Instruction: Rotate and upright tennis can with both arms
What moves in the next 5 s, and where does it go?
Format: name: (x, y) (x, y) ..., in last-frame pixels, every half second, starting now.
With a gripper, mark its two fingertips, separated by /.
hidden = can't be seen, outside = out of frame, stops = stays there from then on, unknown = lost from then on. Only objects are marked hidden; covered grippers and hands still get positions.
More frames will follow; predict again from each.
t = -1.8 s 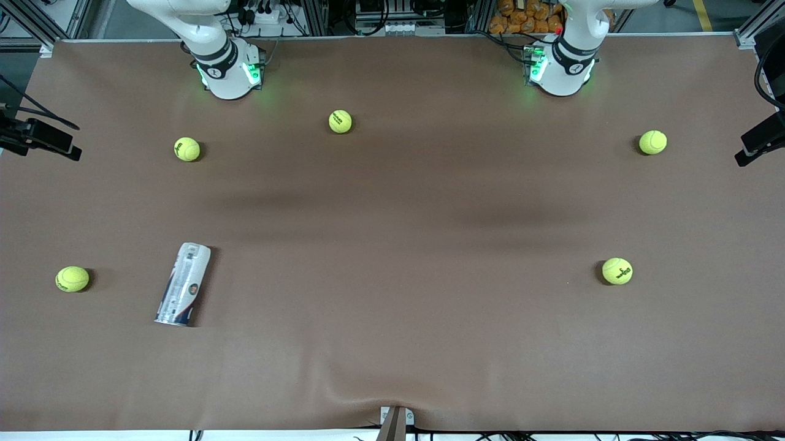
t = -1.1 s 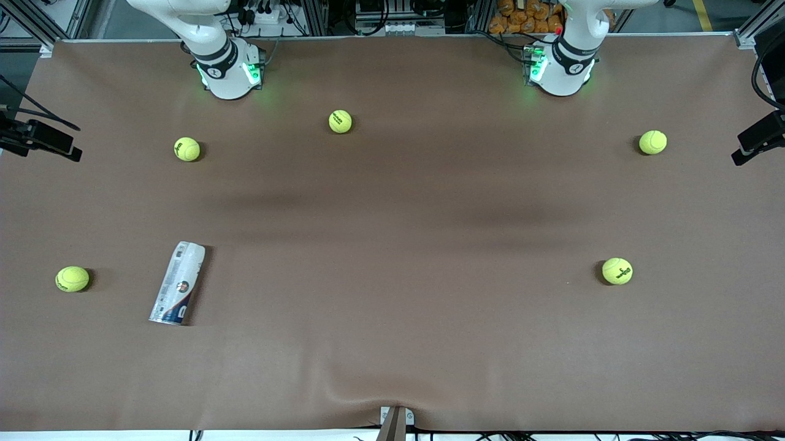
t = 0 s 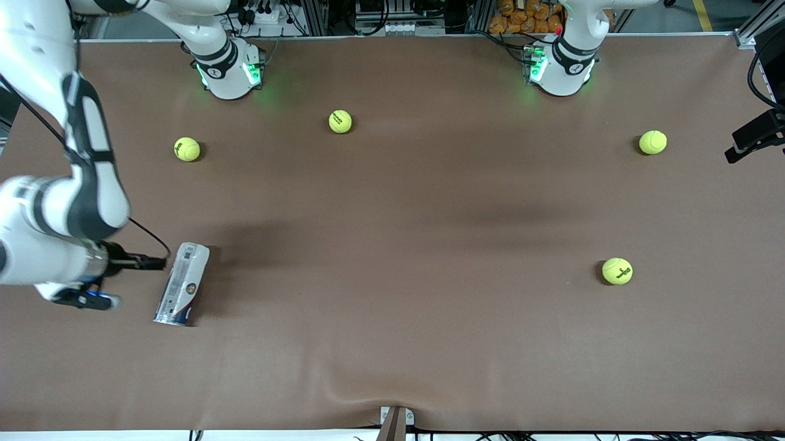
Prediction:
tennis ball can: (182, 284) (180, 284) (182, 284) (184, 284) (184, 284) (183, 284) (180, 287) (178, 288) (196, 287) (227, 284) (267, 278)
robot's right gripper: (130, 259)/(165, 264) (164, 278)/(195, 282) (169, 277)/(199, 280) (175, 275)/(206, 277) (174, 277)/(205, 279) (177, 280)/(201, 282) (177, 283)/(198, 283) (168, 286)/(191, 283) (194, 287)/(218, 278) (204, 294)/(225, 278) (254, 288)/(268, 265)

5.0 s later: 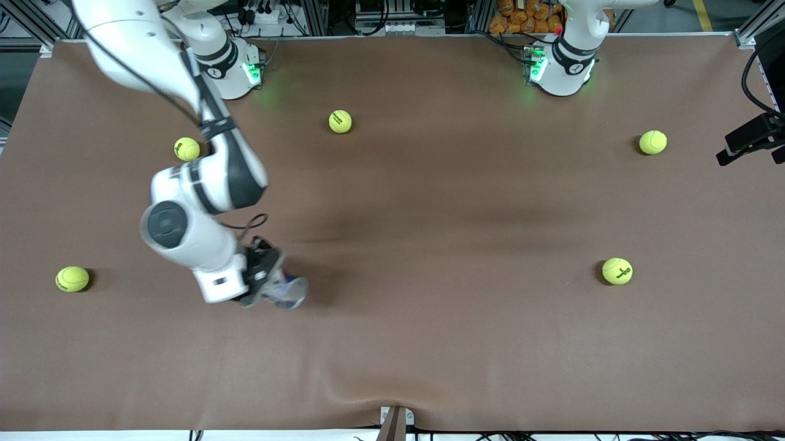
tennis ball can: (266, 278) (326, 251) (386, 225) (388, 228) (388, 229) (388, 226) (388, 223) (388, 223) (388, 225) (388, 228) (389, 232)
robot's left gripper: (721, 161)/(773, 158) (721, 162)/(772, 159) (719, 163)/(770, 160) (701, 172)/(748, 171) (687, 179)/(726, 179) (646, 204)/(669, 205) (615, 220)/(628, 225) (567, 219)/(576, 229) (527, 227)/(528, 237) (483, 234)/(484, 242) (457, 237)/(459, 243)
robot's right gripper: (252, 289)/(267, 265) (351, 255)/(356, 228) (390, 237)/(389, 214) (385, 243)/(384, 216) (391, 228)/(390, 197) (368, 214)/(376, 179) (274, 256)/(306, 231) (180, 317)/(222, 307) (137, 344)/(179, 342) (135, 327)/(175, 328) (107, 274)/(148, 277)

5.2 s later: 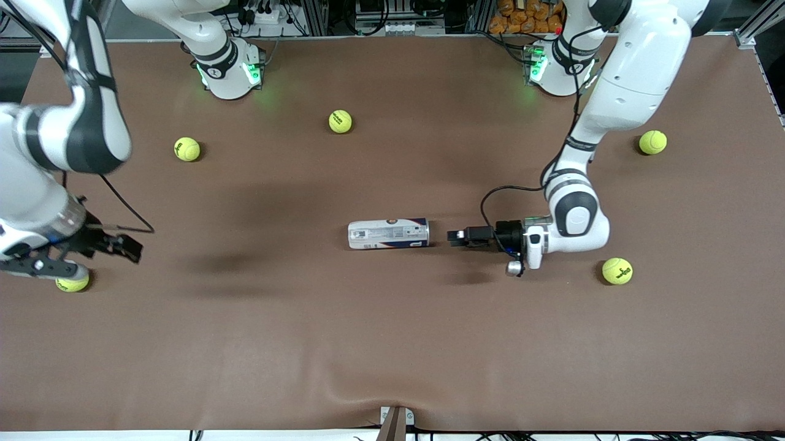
tennis ball can: (389, 233) (389, 232) (389, 232) (389, 232) (398, 236) (408, 241) (419, 233) (430, 223) (438, 214) (411, 212) (402, 208)
robot's left gripper: (449, 238)/(451, 243) (436, 236)/(440, 240) (422, 226)/(427, 231) (416, 228)/(418, 230) (418, 233)/(419, 233) (434, 240)/(435, 241) (459, 245)/(460, 245) (463, 233)/(465, 232) (435, 209)/(437, 208) (408, 212)/(410, 211) (397, 210)/(398, 209)
robot's right gripper: (94, 256)/(136, 261) (47, 205)/(92, 211) (18, 161)/(65, 166) (23, 144)/(71, 153) (21, 142)/(70, 149) (6, 139)/(56, 146) (17, 136)/(66, 144) (22, 136)/(71, 143) (23, 139)/(72, 146) (21, 138)/(71, 146) (35, 149)/(85, 154)

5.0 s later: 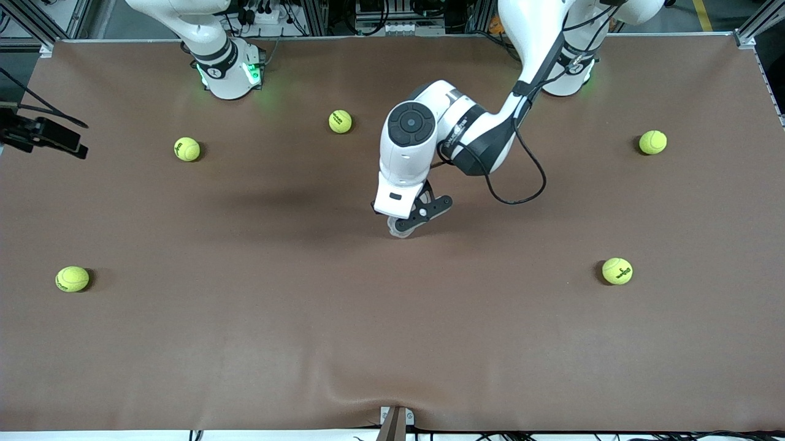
robot's left gripper: (397, 210)/(398, 210) (388, 216)/(403, 207) (373, 223)/(407, 206) (419, 239)/(453, 217) (504, 264)/(540, 243) (567, 271)/(603, 252) (647, 248)/(684, 231) (682, 185)/(725, 168) (699, 157)/(745, 143) (716, 160)/(765, 149) (714, 158)/(766, 152)

